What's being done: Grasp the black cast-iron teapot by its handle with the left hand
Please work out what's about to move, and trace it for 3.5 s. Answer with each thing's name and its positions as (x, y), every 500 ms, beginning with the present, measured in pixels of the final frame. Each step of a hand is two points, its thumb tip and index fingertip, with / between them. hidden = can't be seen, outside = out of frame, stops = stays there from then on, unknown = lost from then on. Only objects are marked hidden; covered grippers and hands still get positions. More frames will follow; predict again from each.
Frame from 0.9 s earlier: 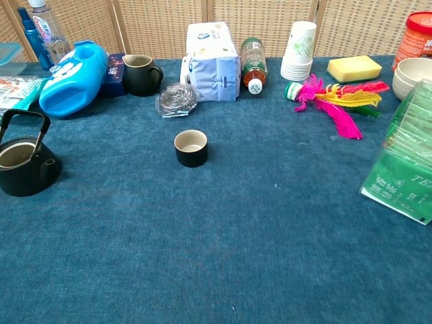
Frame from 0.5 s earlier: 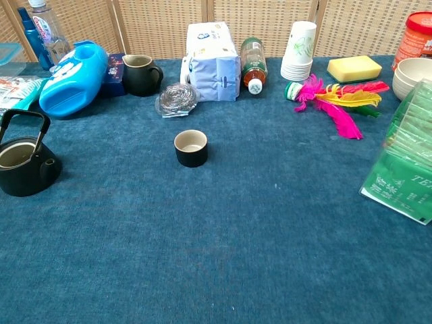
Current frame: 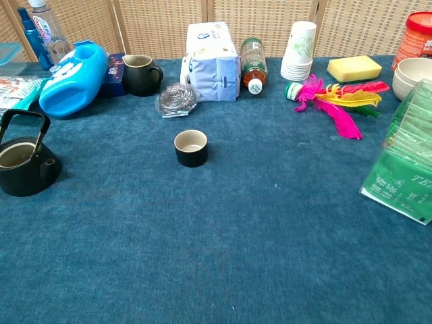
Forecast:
black cast-iron teapot: (28, 161) (28, 161) (28, 161) (29, 162) (28, 164) (27, 166) (37, 161) (43, 144)
left robot hand: outside (0, 128)/(34, 66) (36, 136)/(69, 70) (52, 138)/(87, 82) (50, 136)/(75, 101) (49, 127)/(54, 117) (52, 121)/(49, 118) (52, 103)/(48, 100)

